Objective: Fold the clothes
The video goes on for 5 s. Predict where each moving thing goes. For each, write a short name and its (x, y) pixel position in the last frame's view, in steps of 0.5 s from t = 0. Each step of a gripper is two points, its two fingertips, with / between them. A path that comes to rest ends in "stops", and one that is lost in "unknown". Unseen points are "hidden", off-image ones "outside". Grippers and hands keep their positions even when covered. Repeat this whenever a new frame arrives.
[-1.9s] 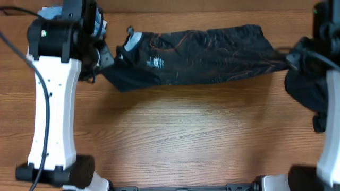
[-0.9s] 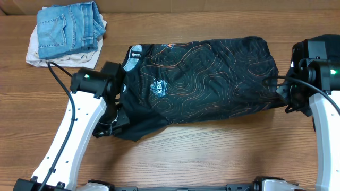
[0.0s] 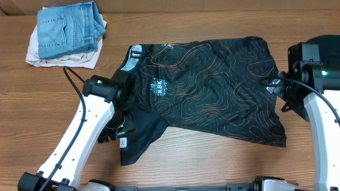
robot's left gripper: (108, 141)/(127, 135) (116, 110)/(141, 102) (117, 108)/(144, 100) (134, 69)/(153, 64) (125, 61)/(142, 55) (128, 59)/(143, 54) (133, 64)/(145, 60) (137, 71)/(137, 71) (124, 86)/(130, 84) (124, 59)/(138, 55) (134, 62)/(145, 59)
robot's right gripper: (277, 91)/(304, 110) (264, 75)/(290, 91) (267, 78)/(293, 95) (263, 76)/(287, 93) (259, 79)/(282, 96) (258, 75)/(280, 92) (257, 75)/(280, 92) stops

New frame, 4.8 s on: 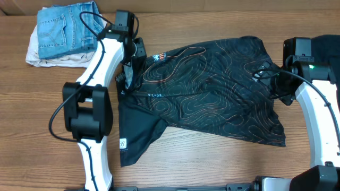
black patterned jersey: (198, 94) (199, 97) (201, 100) (205, 103) stops
robot's left gripper: (131, 56)/(142, 52) (135, 62)/(145, 59) (140, 72)/(140, 72) (157, 103)/(167, 103) (146, 64)/(157, 62) (150, 81)/(150, 81) (144, 85)/(144, 85) (158, 115)/(164, 117) (139, 93)/(150, 91) (150, 103)/(158, 103) (151, 101)/(151, 101)

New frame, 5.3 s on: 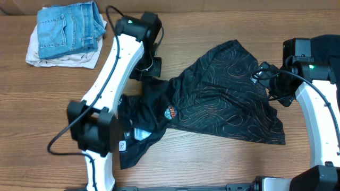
black patterned jersey: (203, 105) (204, 105) (205, 105) (205, 106) (205, 106) (205, 106) (196, 99) (191, 94) stops
robot's left gripper: (147, 81)/(147, 81) (170, 101)/(173, 102) (145, 96)/(160, 96) (144, 109)/(157, 108) (140, 107)/(152, 106) (149, 108)/(149, 108) (136, 50)/(137, 50) (103, 7)/(104, 7) (85, 3)/outside (125, 50)/(134, 49) (133, 68)/(137, 67)

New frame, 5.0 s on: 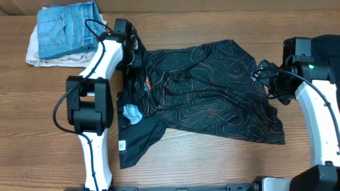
black patterned jersey: (192, 94) (192, 94) (192, 93) (170, 85) stops
robot's left gripper: (133, 67)/(137, 66) (133, 64)/(135, 64) (129, 58)/(131, 58) (101, 49)/(105, 48) (108, 26)/(127, 24) (131, 36)/(131, 36) (113, 70)/(113, 70) (137, 127)/(137, 127) (133, 143)/(134, 143) (125, 143)/(125, 143) (125, 145)/(125, 145)
robot's right gripper: (253, 77)/(275, 93) (253, 76)/(275, 92) (254, 76)/(274, 90) (254, 77)/(274, 91) (258, 84)/(267, 90) (254, 92)/(254, 92) (253, 94)/(253, 94) (252, 90)/(252, 90) (240, 91)/(240, 91) (235, 95)/(235, 95) (232, 96)/(232, 96)

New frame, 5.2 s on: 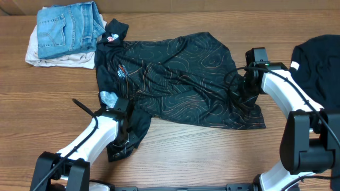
black patterned jersey: (168, 85) (168, 85) (168, 85) (168, 85) (168, 85) (183, 86) (195, 88) (205, 89) stops
robot's left gripper: (126, 150)/(126, 150) (127, 145)/(128, 145) (127, 129)/(127, 129) (129, 132)/(129, 132) (130, 132)/(130, 132) (130, 132)/(130, 131) (135, 124)/(135, 124) (137, 96)/(137, 96) (130, 103)/(142, 100) (122, 91)/(132, 88) (130, 95)/(136, 92)
robot's right gripper: (232, 95)/(232, 95) (232, 92)/(232, 92) (230, 91)/(230, 91) (229, 91)/(229, 91) (232, 88)/(232, 88) (255, 87)/(255, 87) (274, 95)/(274, 95) (274, 84)/(281, 91) (267, 84)/(279, 95) (260, 83)/(272, 93) (259, 83)/(271, 93)

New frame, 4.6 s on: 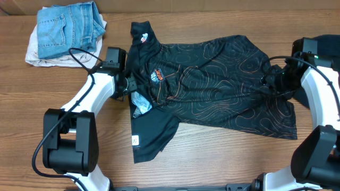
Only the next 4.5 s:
robot's left gripper: (124, 90)/(133, 86) (130, 95)/(135, 93) (132, 87)/(132, 87) (128, 57)/(128, 57) (110, 51)/(128, 47) (115, 76)/(133, 73) (110, 93)/(130, 88) (99, 103)/(124, 95) (118, 133)/(146, 126) (129, 151)/(153, 141)

